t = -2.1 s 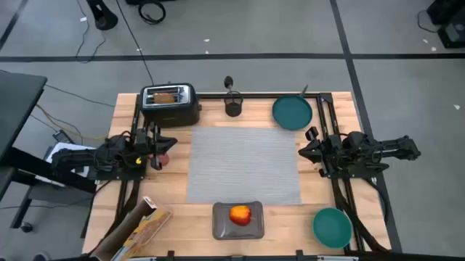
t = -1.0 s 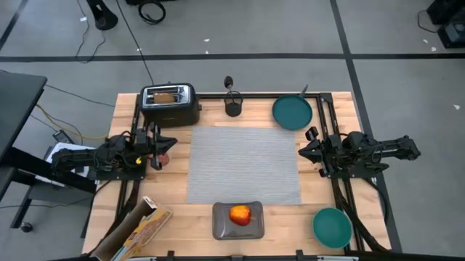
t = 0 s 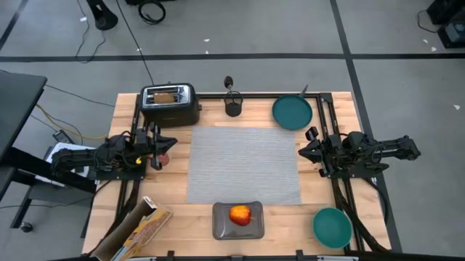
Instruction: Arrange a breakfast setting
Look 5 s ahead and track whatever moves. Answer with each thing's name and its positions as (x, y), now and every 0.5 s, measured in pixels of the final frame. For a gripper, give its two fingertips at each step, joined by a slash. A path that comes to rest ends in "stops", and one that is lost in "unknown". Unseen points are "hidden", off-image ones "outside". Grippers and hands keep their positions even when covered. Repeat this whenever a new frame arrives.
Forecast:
green bowl: (332, 228) (332, 228) (332, 228) (332, 228) (332, 228) (332, 228) (332, 228) (332, 228) (332, 228) (313, 203) (288, 173)
robot's left gripper: (177, 139)/(177, 141) (177, 139)/(177, 141) (177, 139)/(177, 141) (177, 139)/(177, 140) (169, 134)/(169, 135) (163, 123)/(163, 124) (180, 116)/(180, 117) (182, 119)/(183, 124) (181, 127)/(180, 134) stops
robot's right gripper: (298, 152)/(297, 151) (298, 152)/(297, 151) (295, 143)/(295, 141) (306, 131)/(306, 130) (325, 111)/(325, 110) (291, 131)/(291, 130) (298, 170)/(303, 166) (313, 205)/(325, 204) (310, 225)/(321, 224) (310, 226)/(313, 226) (294, 193)/(294, 193)

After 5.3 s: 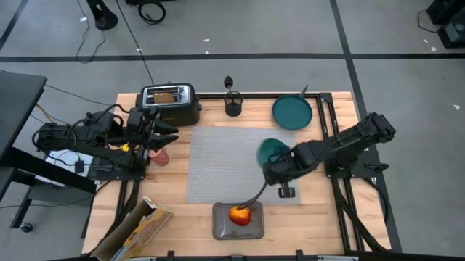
green bowl: (274, 154) (245, 153) (240, 156) stops
robot's left gripper: (180, 131)/(179, 137) (179, 130)/(178, 136) (179, 129)/(177, 135) (179, 129)/(177, 135) (179, 129)/(177, 135) (179, 129)/(178, 135) (179, 129)/(178, 135) (179, 129)/(178, 135) (179, 129)/(178, 135) (179, 127)/(176, 133) (183, 110)/(183, 117)
robot's right gripper: (276, 175)/(276, 175) (257, 165)/(257, 165) (253, 165)/(253, 165) (253, 164)/(252, 163) (251, 164)/(246, 160) (252, 161)/(246, 153) (258, 162)/(253, 153) (281, 154)/(286, 146) (282, 137)/(290, 130) (280, 131)/(284, 125) (283, 125)/(283, 125)

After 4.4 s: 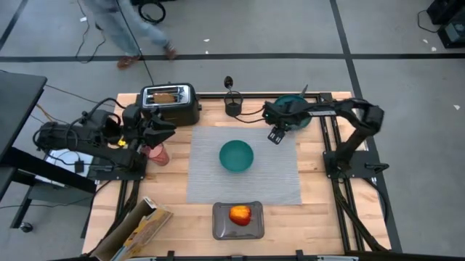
teal plate: (292, 112) (294, 112) (277, 117) (251, 132) (205, 171) (205, 177) (207, 178) stops
robot's left gripper: (178, 128)/(175, 133) (183, 113)/(183, 120) (180, 113)/(180, 120) (179, 118)/(179, 125) (176, 117)/(176, 123) (176, 117)/(177, 123) (176, 116)/(176, 123) (176, 116)/(177, 123) (181, 126)/(181, 132) (184, 129)/(184, 134) (184, 131)/(184, 137)
robot's right gripper: (279, 131)/(283, 125) (283, 126)/(284, 125) (283, 125)/(283, 125) (255, 151)/(255, 151) (215, 193)/(215, 193) (222, 189)/(222, 189) (226, 192)/(224, 190) (234, 161)/(233, 155) (249, 155)/(249, 149) (259, 156)/(259, 150) (268, 149)/(269, 143)

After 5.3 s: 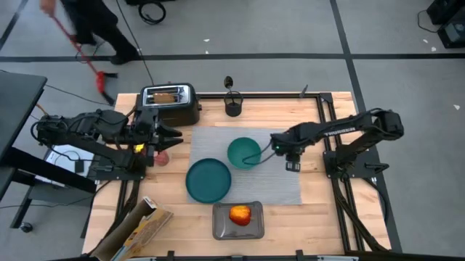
robot's left gripper: (183, 134)/(183, 140) (184, 129)/(184, 134) (184, 126)/(184, 131) (185, 128)/(185, 134) (190, 135)/(191, 140) (190, 141)/(190, 146) (178, 186)/(179, 188) (150, 182)/(153, 183) (146, 169)/(148, 171) (159, 152)/(165, 155) (157, 152)/(166, 155)
robot's right gripper: (290, 158)/(291, 153) (287, 156)/(287, 151) (284, 150)/(284, 144) (281, 149)/(282, 143) (275, 153)/(275, 147) (271, 150)/(271, 143) (269, 144)/(270, 138) (266, 143)/(267, 137) (266, 153)/(267, 145) stops

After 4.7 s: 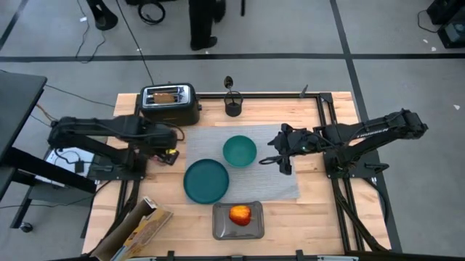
red translucent cup: (155, 152) (155, 152) (155, 152) (162, 147) (171, 142) (186, 142) (195, 146) (197, 147) (200, 147) (203, 143) (211, 132)
robot's left gripper: (157, 154)/(166, 157) (160, 153)/(167, 155) (162, 153)/(163, 153) (166, 146)/(166, 146) (178, 139)/(179, 139) (190, 139)/(191, 139) (197, 139)/(198, 140) (198, 139)/(199, 139) (202, 137)/(202, 138) (204, 136)/(206, 137) (195, 117)/(201, 121)
robot's right gripper: (266, 158)/(267, 145) (266, 155)/(267, 141) (265, 152)/(266, 139) (251, 148)/(253, 130) (218, 153)/(219, 134) (200, 152)/(200, 134) (201, 155)/(198, 138) (201, 155)/(198, 138) (201, 157)/(198, 138) (201, 155)/(198, 139) (207, 143)/(206, 127)

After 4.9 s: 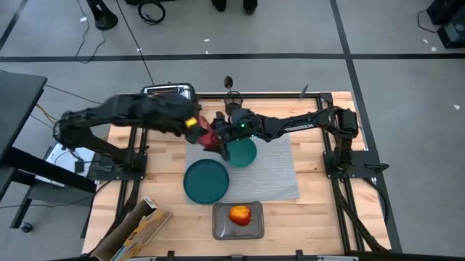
red translucent cup: (206, 133) (227, 126) (248, 119) (270, 112) (266, 114) (263, 116) (262, 116) (268, 114) (274, 113) (272, 116) (270, 118)
robot's left gripper: (200, 126)/(207, 130) (191, 105)/(198, 111) (217, 110)/(224, 117) (225, 130)/(231, 137) (223, 132)/(229, 139) (222, 134)/(228, 141) (222, 134)/(228, 142) (221, 137)/(226, 144) (221, 140)/(226, 148) (221, 144)/(226, 152) (220, 146)/(225, 155)
robot's right gripper: (203, 147)/(202, 131) (236, 126)/(240, 112) (255, 117)/(262, 106) (259, 122)/(267, 111) (256, 124)/(263, 113) (255, 126)/(262, 115) (255, 125)/(262, 115) (257, 122)/(268, 114) (262, 118)/(275, 114) (263, 121)/(276, 117) (260, 122)/(274, 118)

